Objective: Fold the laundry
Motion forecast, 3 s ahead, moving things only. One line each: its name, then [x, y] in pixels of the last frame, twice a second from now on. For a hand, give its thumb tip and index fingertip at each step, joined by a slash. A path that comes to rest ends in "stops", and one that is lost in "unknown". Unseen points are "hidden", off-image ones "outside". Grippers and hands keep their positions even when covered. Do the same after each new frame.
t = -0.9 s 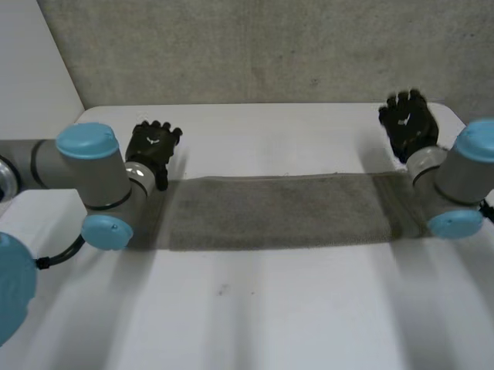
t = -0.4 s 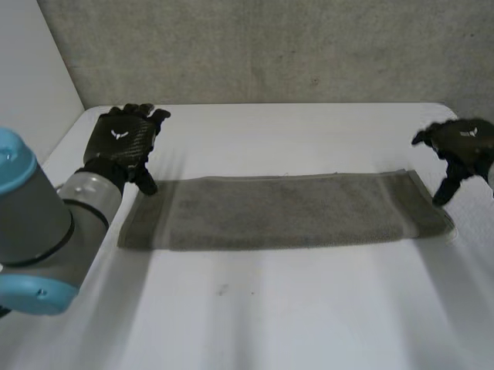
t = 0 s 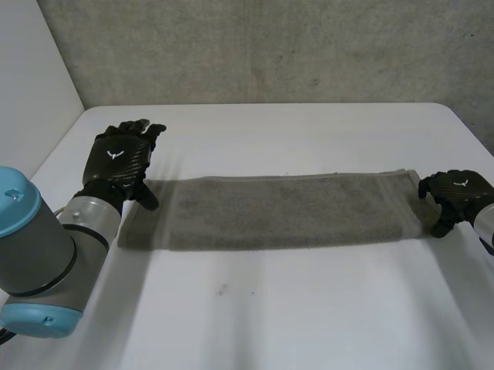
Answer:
gray towel: [285, 210] [316, 215] [306, 218] [277, 220] [263, 220] [268, 218] [242, 220]
left robot hand: [155, 207]/[164, 127] [156, 209]/[164, 130] [154, 207]/[163, 128] [159, 212]/[169, 133] [169, 221]/[182, 143] [172, 225]/[185, 148] [168, 220]/[180, 141]
right robot hand: [435, 234]/[421, 196] [484, 224]/[475, 206] [383, 157]/[370, 126] [312, 207]/[286, 155] [312, 240]/[288, 182] [325, 227]/[305, 192] [201, 269]/[168, 231]

